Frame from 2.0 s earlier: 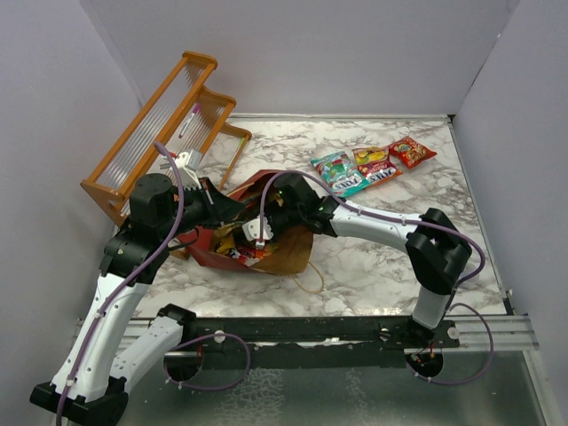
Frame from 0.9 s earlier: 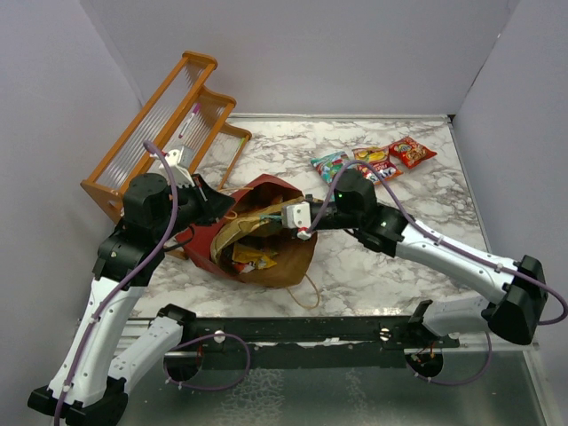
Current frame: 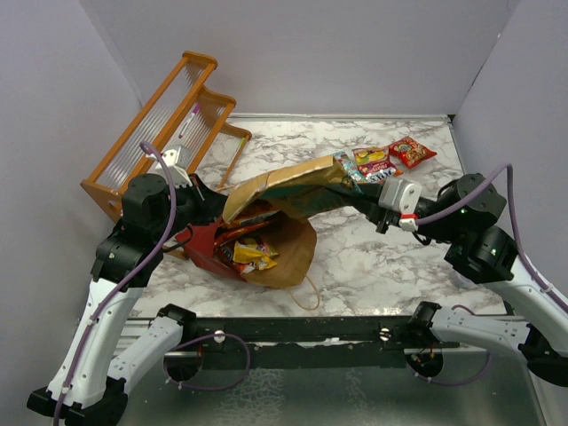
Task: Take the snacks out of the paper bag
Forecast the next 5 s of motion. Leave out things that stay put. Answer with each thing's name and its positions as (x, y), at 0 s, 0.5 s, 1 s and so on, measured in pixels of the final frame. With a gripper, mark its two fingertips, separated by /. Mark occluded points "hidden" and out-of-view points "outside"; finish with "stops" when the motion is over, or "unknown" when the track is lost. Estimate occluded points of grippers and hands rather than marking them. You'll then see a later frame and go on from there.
red paper bag: (254, 233) (254, 233) (254, 234) (255, 235) (255, 235) (258, 236) (258, 237) (258, 238) (258, 236) (257, 236) (256, 248)
gold and teal chip bag: (293, 189) (351, 127) (373, 130) (425, 174) (426, 200) (426, 206) (424, 209) (424, 209) (408, 217) (404, 219) (409, 221)
large orange chip bag: (249, 217) (250, 216) (251, 216) (253, 217) (254, 217) (255, 219) (255, 221) (255, 223) (255, 221) (255, 220) (255, 232)
red Doritos bag: (241, 233) (241, 233) (242, 233) (245, 233) (246, 233) (247, 233) (248, 234) (248, 235) (246, 234) (246, 233) (247, 245)
small yellow candy packet: (254, 255) (254, 255) (254, 255) (255, 257) (255, 257) (255, 257) (253, 258) (250, 259) (250, 259) (249, 259) (246, 266)
orange Fox's candy bag: (241, 252) (241, 252) (242, 252) (243, 254) (243, 254) (243, 254) (243, 255) (242, 256) (242, 255) (242, 255) (241, 265)
robot's left gripper: (228, 197)/(228, 197) (227, 198)/(227, 198) (227, 199)/(227, 199) (234, 200)/(234, 200) (236, 202)/(236, 202) (239, 212)/(239, 212) (238, 218)/(239, 218) (238, 224)/(238, 225) (239, 226)/(239, 226) (239, 224)/(239, 225) (229, 224)/(230, 224)
robot's right gripper: (327, 184)/(328, 182) (365, 140)/(367, 139) (399, 140)/(400, 140) (420, 181)/(421, 181) (427, 205)/(427, 206) (431, 213)/(431, 215) (431, 209)/(439, 227) (436, 204)/(455, 230) (391, 178)/(419, 189) (378, 194)/(405, 197) (296, 275)/(300, 240)

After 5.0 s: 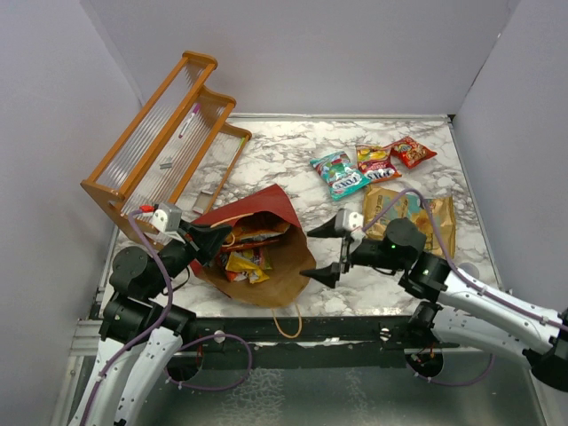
large orange chip bag: (255, 232) (255, 230) (253, 231) (253, 232) (253, 232) (253, 233) (253, 233) (253, 233) (251, 237) (246, 254) (269, 236)
robot's right gripper: (300, 268)/(307, 232) (271, 265)/(271, 252) (253, 233)/(255, 222) (252, 242)/(253, 229) (250, 259)/(251, 238) (249, 259)/(249, 238) (242, 250)/(244, 234) (234, 250)/(236, 234) (238, 245)/(238, 243) (253, 255)/(253, 253) (288, 242)/(288, 239)

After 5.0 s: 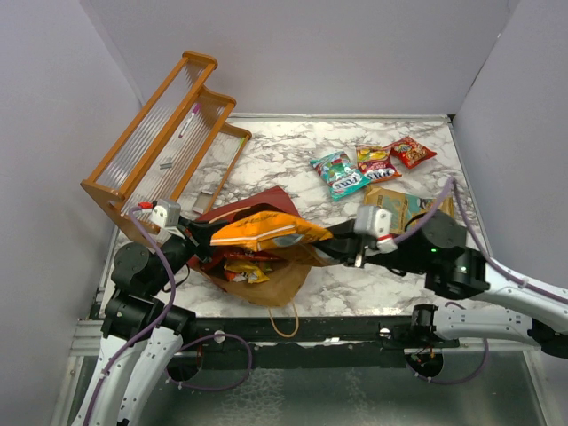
large orange chip bag: (271, 234) (325, 156) (390, 155) (399, 187) (403, 210) (408, 217) stops
robot's right gripper: (298, 235)/(299, 233) (348, 168)/(350, 167) (391, 156)/(392, 156) (393, 174)/(393, 175) (415, 212)/(422, 226) (430, 184)/(448, 207) (321, 236)/(337, 213) (265, 293)/(266, 260) (253, 263)/(253, 246) (257, 251)/(260, 231) (254, 249)/(256, 228)

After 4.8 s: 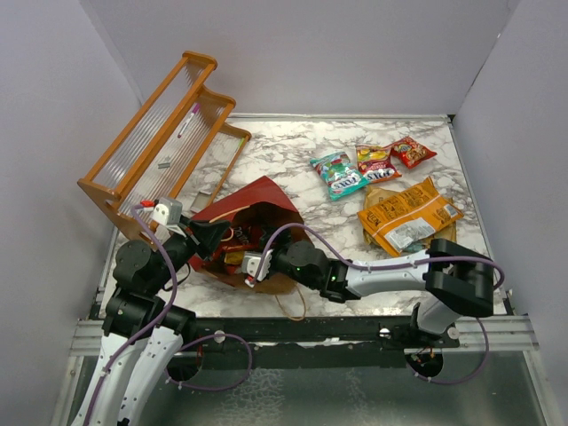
red paper bag: (254, 238) (253, 238) (251, 241) (251, 244) (253, 244) (254, 243) (254, 243) (254, 243) (252, 246) (248, 249) (246, 250)
red Doritos bag: (243, 241) (242, 241) (243, 245) (281, 254) (306, 215) (361, 164) (392, 171) (399, 191) (403, 196) stops
small yellow candy packet: (244, 261) (244, 261) (250, 267) (254, 276) (252, 272) (250, 269) (250, 269) (250, 269) (250, 271) (248, 275) (246, 276)
robot's left gripper: (228, 220)/(228, 220) (228, 220)/(228, 220) (228, 219)/(228, 219) (227, 220)/(227, 220) (227, 220)/(227, 220) (227, 220)/(227, 220) (227, 220)/(228, 220) (229, 223)/(229, 223) (229, 232)/(229, 232) (222, 237)/(222, 237) (218, 234)/(218, 234)
robot's right gripper: (257, 247)/(260, 226) (244, 241)/(246, 224) (245, 242)/(245, 241) (274, 248)/(274, 246) (314, 196)/(315, 194) (381, 143)/(383, 143) (412, 154)/(413, 154) (384, 202)/(403, 204) (337, 219)/(351, 206) (271, 297)/(274, 273) (254, 282)/(259, 260)

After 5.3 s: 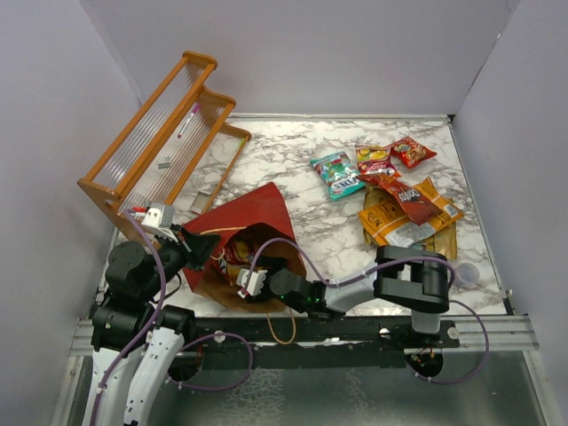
small yellow candy packet: (246, 276) (244, 270) (257, 270) (295, 255) (334, 209) (341, 214) stops
robot's right gripper: (252, 278)/(259, 257) (255, 268)/(258, 262) (263, 268)/(265, 263) (318, 233)/(322, 228) (354, 209)/(359, 208) (345, 216)/(350, 216) (337, 213)/(354, 207) (292, 304)/(289, 274) (243, 311)/(240, 286) (244, 289)/(243, 264) (237, 279)/(238, 251)

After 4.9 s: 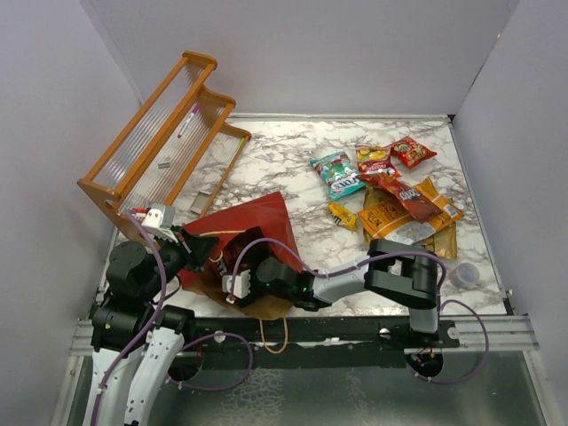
red paper bag: (241, 256) (240, 257) (240, 257) (240, 256) (240, 255) (239, 255) (238, 257) (240, 259) (245, 258) (247, 254) (252, 238)
orange Fox's candy bag: (233, 262) (236, 263) (238, 265) (246, 275) (241, 272) (240, 271) (240, 269) (251, 271) (261, 279) (306, 171) (333, 191)
robot's left gripper: (217, 236)/(217, 236) (217, 236)/(217, 236) (216, 236)/(217, 236) (217, 236)/(217, 236) (217, 236)/(217, 236) (217, 236)/(217, 236) (217, 236)/(217, 236) (217, 236)/(217, 236) (230, 247)/(230, 247) (237, 233)/(237, 234) (255, 161)/(255, 161)
robot's right gripper: (242, 280)/(242, 252) (237, 262)/(238, 257) (246, 262)/(247, 260) (254, 271)/(255, 269) (254, 288)/(255, 267) (242, 295)/(238, 265) (240, 277)/(239, 273) (251, 274)/(252, 271) (276, 284)/(276, 280) (311, 164)/(315, 162) (335, 188)/(338, 187)

